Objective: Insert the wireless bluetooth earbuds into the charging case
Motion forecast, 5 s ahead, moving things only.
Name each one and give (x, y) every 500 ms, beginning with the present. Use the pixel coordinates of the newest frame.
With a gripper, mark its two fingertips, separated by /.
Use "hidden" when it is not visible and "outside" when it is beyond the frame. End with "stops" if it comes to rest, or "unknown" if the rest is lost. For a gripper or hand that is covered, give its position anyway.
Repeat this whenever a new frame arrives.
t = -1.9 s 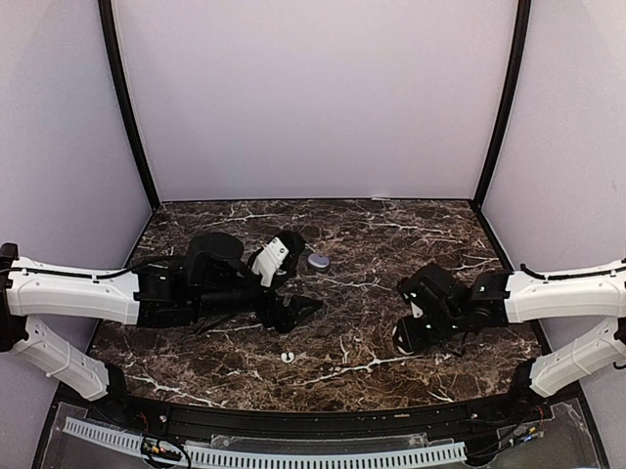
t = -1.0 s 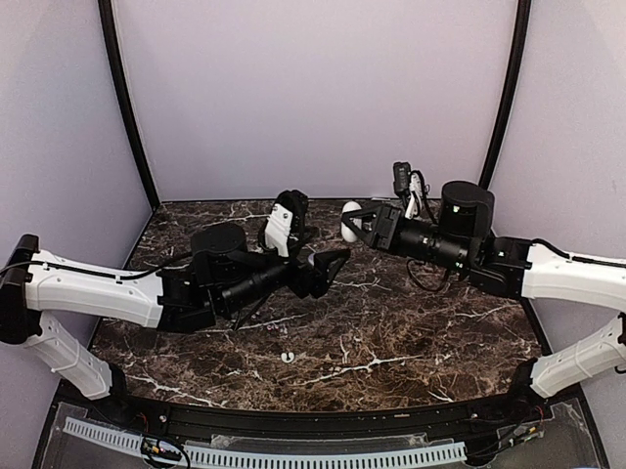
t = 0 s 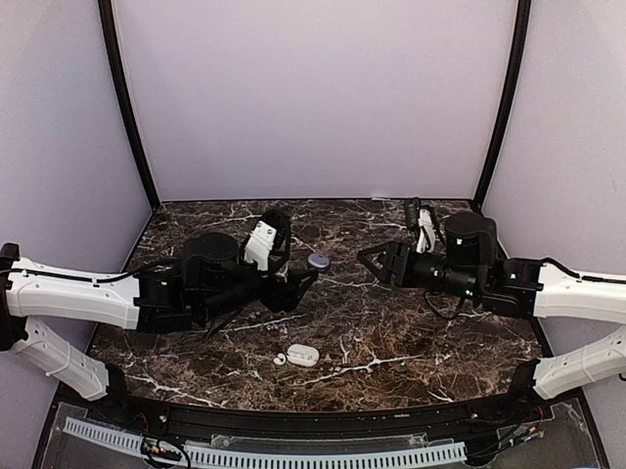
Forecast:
white charging case: (302, 356) (302, 356) (302, 356) (302, 356) (302, 356) (302, 356) (302, 356) (308, 347) (312, 342) stops
white earbud: (280, 359) hidden hidden hidden hidden (285, 339) (285, 339) (283, 338) (283, 338) hidden hidden
robot's left gripper: (292, 257)/(318, 275) (269, 332)/(292, 351) (287, 357)/(304, 356) (286, 374)/(301, 370) (294, 338)/(308, 332) (284, 321)/(298, 316) (288, 365)/(300, 362) (297, 347)/(308, 343) (301, 330)/(313, 328) (297, 335)/(306, 334) (297, 338)/(306, 338)
robot's right gripper: (359, 254)/(378, 257) (362, 295)/(378, 292) (334, 311)/(349, 306) (329, 315)/(344, 309) (337, 320)/(351, 314) (337, 326)/(350, 320) (331, 327)/(343, 322) (334, 329)/(346, 324) (334, 331)/(346, 327) (332, 337)/(343, 333) (333, 338)/(344, 334)

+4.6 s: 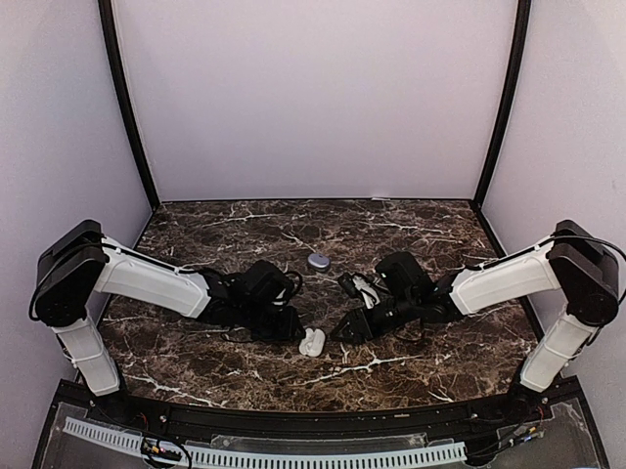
white charging case: (312, 342) (314, 344) (315, 345) (314, 345) (312, 337) (309, 315) (321, 355) (327, 372) (327, 372) (332, 367) (336, 365)
robot's left gripper: (296, 337)/(305, 336) (298, 339)/(307, 338) (298, 340)/(308, 341) (297, 346)/(307, 347) (302, 341)/(302, 341) (294, 303)/(294, 303) (307, 266)/(307, 267) (289, 337)/(305, 356) (313, 358)/(325, 385) (323, 365)/(328, 381) (331, 352)/(336, 368)
robot's right gripper: (332, 337)/(343, 333) (333, 338)/(345, 334) (333, 338)/(345, 334) (334, 339)/(346, 335) (336, 331)/(348, 326) (348, 307)/(358, 303) (356, 307)/(359, 303) (371, 344)/(381, 340) (372, 342)/(381, 339) (371, 344)/(381, 341) (368, 346)/(378, 345)

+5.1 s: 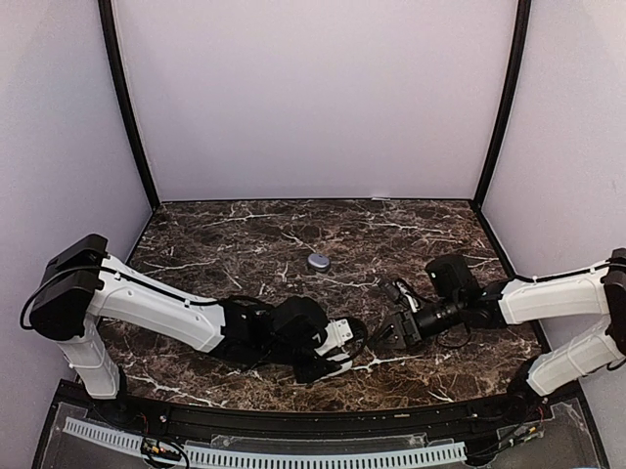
white charging case: (336, 364) (337, 364) (344, 348) (354, 325) (356, 320) hidden hidden (373, 301) (374, 307) stops
robot's left gripper: (331, 347)/(339, 369) (332, 353)/(340, 374) (331, 354)/(337, 369) (351, 317)/(359, 334) (358, 312)/(365, 330) (357, 312)/(364, 331) (341, 297)/(359, 340) (337, 276)/(359, 315) (338, 277)/(360, 312) (330, 267)/(354, 298) (328, 262)/(352, 293)
robot's right gripper: (369, 344)/(379, 343) (376, 333)/(386, 334) (378, 335)/(387, 337) (375, 325)/(379, 328) (369, 324)/(371, 326) (365, 324)/(366, 325) (367, 320)/(368, 320) (381, 309)/(379, 305) (381, 316)/(379, 311) stops

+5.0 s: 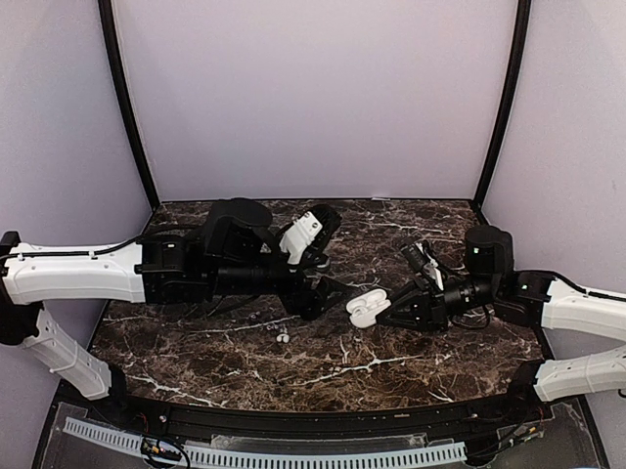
robot's left gripper: (327, 260)/(351, 291) (268, 306)/(287, 320) (263, 318)/(276, 329) (278, 324)/(292, 332) (281, 343)/(303, 350) (281, 340)/(305, 346) (280, 319)/(300, 328) (278, 297)/(287, 305) (289, 325)/(298, 333) (285, 325)/(294, 332) (284, 322)/(293, 330)

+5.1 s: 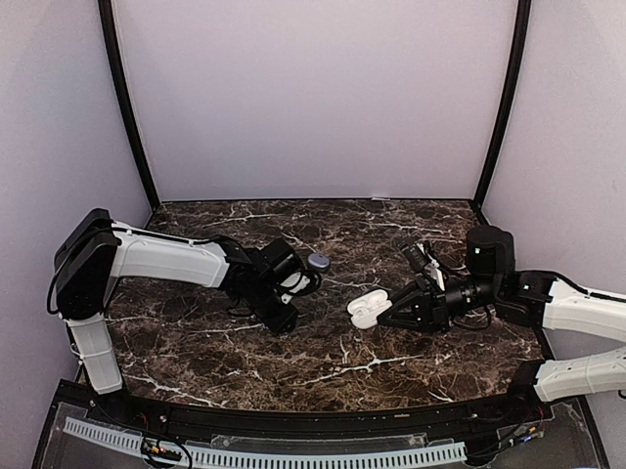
white charging case: (369, 309) (369, 309) (370, 307) (367, 295) (360, 304) (357, 311) (357, 314) (358, 313) (359, 310) (358, 308) (358, 304)
white earbud: hidden (284, 327) (285, 304) (324, 266) (357, 281) (367, 294) (369, 298) (370, 298) (371, 295) (369, 299) (370, 302)
robot's left gripper: (283, 321)/(292, 329) (281, 320)/(285, 323) (283, 311)/(284, 311) (315, 236)/(315, 236) (355, 283)/(356, 284) (364, 301)/(365, 302) (365, 303)/(366, 304) (369, 307)/(370, 309) (368, 297)/(372, 310) (360, 274)/(364, 289) (343, 267)/(347, 277)
robot's right gripper: (379, 320)/(377, 315) (379, 320)/(377, 315) (379, 319)/(378, 314) (377, 305)/(375, 298) (370, 316)/(367, 309) (368, 323)/(365, 314) (367, 323)/(365, 315) (368, 324)/(365, 315) (369, 321)/(366, 312) stops

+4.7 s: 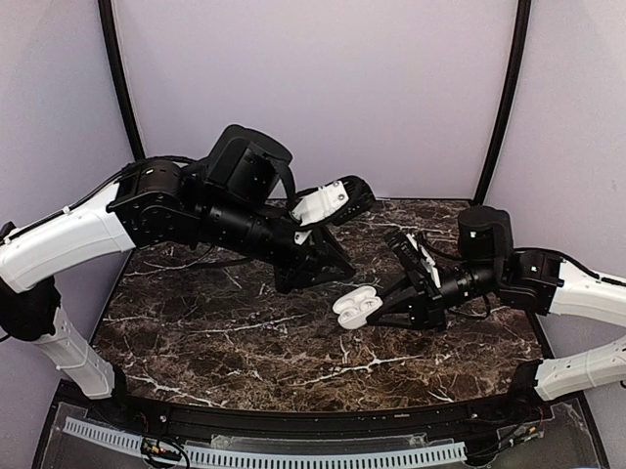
white charging case: (357, 307) (358, 302) (364, 303) (366, 295) (358, 290) hidden hidden hidden hidden hidden (256, 273)
robot's left gripper: (349, 263)/(353, 274) (345, 272)/(349, 281) (354, 287)/(356, 297) (341, 262)/(356, 300) (343, 258)/(360, 305) (357, 271)/(366, 295) (354, 273)/(362, 293) (321, 267)/(331, 283) (250, 269)/(262, 273) (248, 272)/(266, 276) (273, 232)/(304, 239)
robot's right gripper: (368, 320)/(366, 311) (369, 315)/(367, 306) (372, 309)/(369, 300) (374, 300)/(373, 293) (364, 292)/(364, 288) (362, 287)/(362, 284) (362, 284)/(363, 282) (377, 262)/(384, 256) (396, 249)/(412, 248) (397, 254)/(413, 253) (397, 257)/(412, 257)

